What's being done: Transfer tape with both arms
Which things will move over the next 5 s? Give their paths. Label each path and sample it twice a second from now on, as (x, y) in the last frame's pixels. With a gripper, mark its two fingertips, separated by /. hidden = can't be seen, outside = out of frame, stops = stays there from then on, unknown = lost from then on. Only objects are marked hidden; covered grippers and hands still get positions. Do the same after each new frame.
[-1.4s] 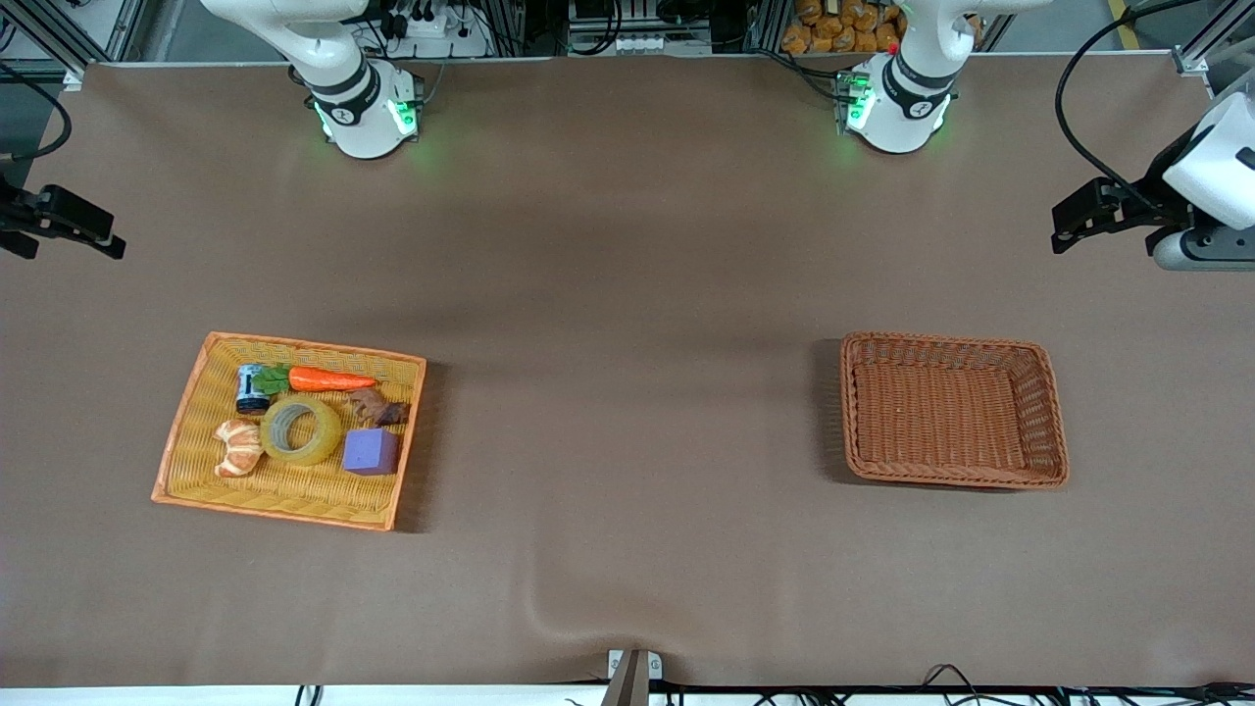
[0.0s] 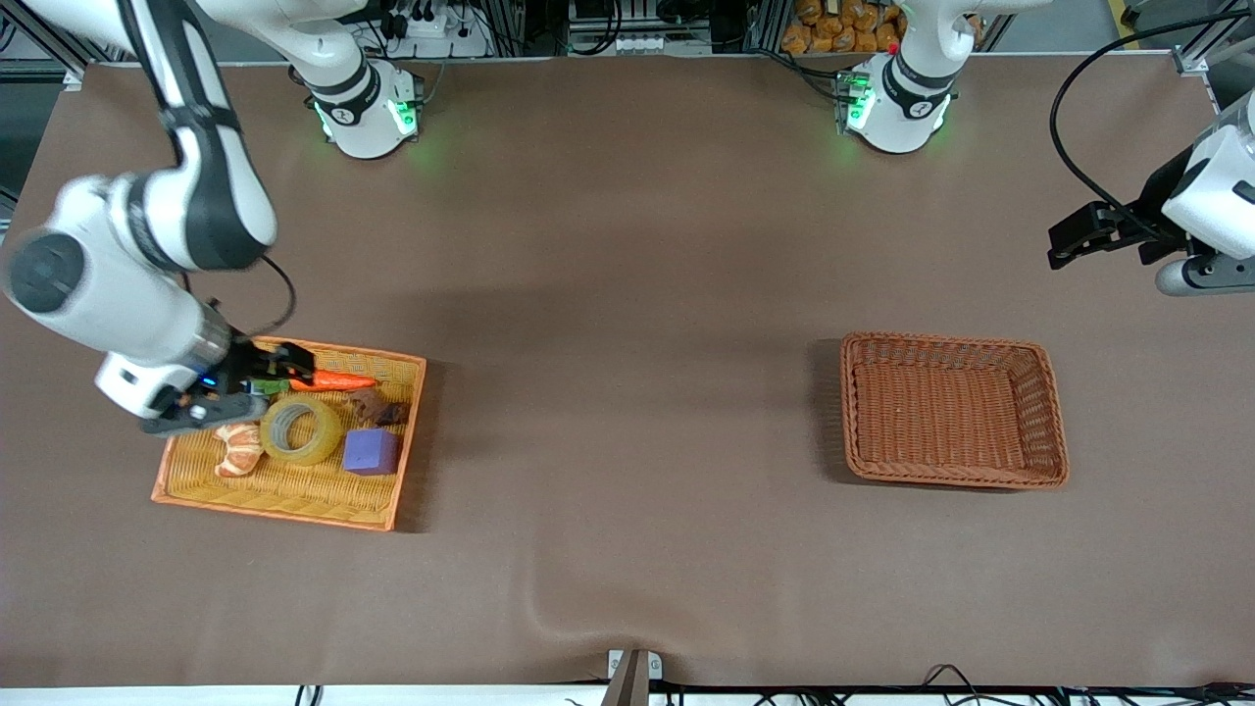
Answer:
yellow tape roll: (300, 429) (300, 429) (300, 429) (302, 431) (333, 430) (543, 371) (621, 363) (637, 359) stops
robot's left gripper: (1055, 262)/(1138, 257) (1052, 262)/(1135, 257) (1031, 259)/(1114, 257) (1032, 259)/(1116, 257) (1035, 259)/(1119, 256) (1032, 262)/(1116, 259) (1010, 280)/(1089, 278) (1001, 283)/(1080, 282) (873, 315)/(946, 317) (708, 360)/(770, 354) (647, 360)/(701, 353)
robot's right gripper: (241, 391)/(303, 379) (278, 425)/(329, 406) (305, 425)/(340, 411) (318, 428)/(329, 423) (346, 422)/(359, 417) (543, 359)/(556, 357) (655, 356)/(667, 354) (649, 364)/(679, 362) (513, 371)/(573, 378) (311, 401)/(371, 408) (104, 332)/(177, 333)

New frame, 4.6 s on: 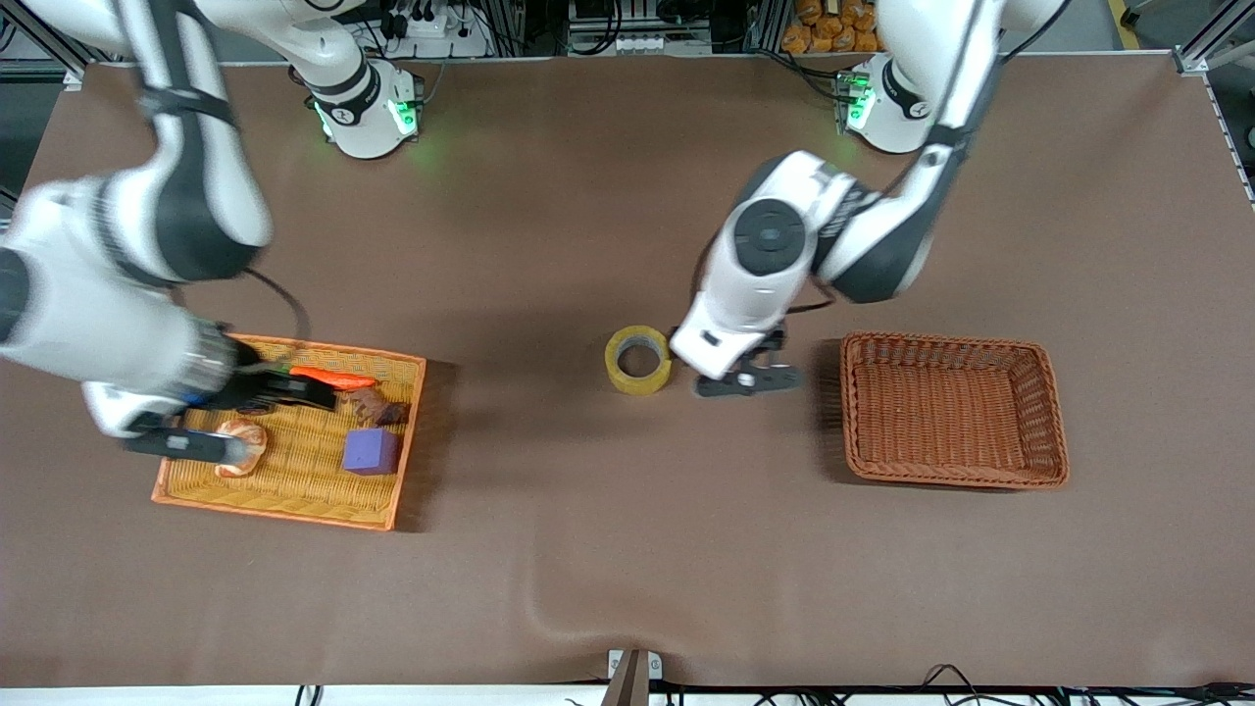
yellow tape roll: (637, 359) (637, 359) (637, 359) (643, 366) (725, 376) (888, 373) (955, 380) (948, 395) stops
robot's left gripper: (686, 359)/(745, 352) (643, 361)/(697, 355) (639, 359)/(689, 354) (651, 361)/(670, 359) (729, 378)/(743, 376) (940, 374)/(956, 374) (983, 392)/(996, 393) (972, 425)/(1011, 431) (1043, 376)/(1118, 388) (1080, 311)/(1162, 314) (1084, 278)/(1169, 279)
robot's right gripper: (270, 397)/(331, 404) (87, 317)/(163, 318) (43, 284)/(122, 287) (51, 285)/(127, 288) (61, 288)/(137, 289) (60, 291)/(137, 292) (58, 291)/(135, 293) (59, 291)/(136, 293) (62, 292)/(139, 293) stops

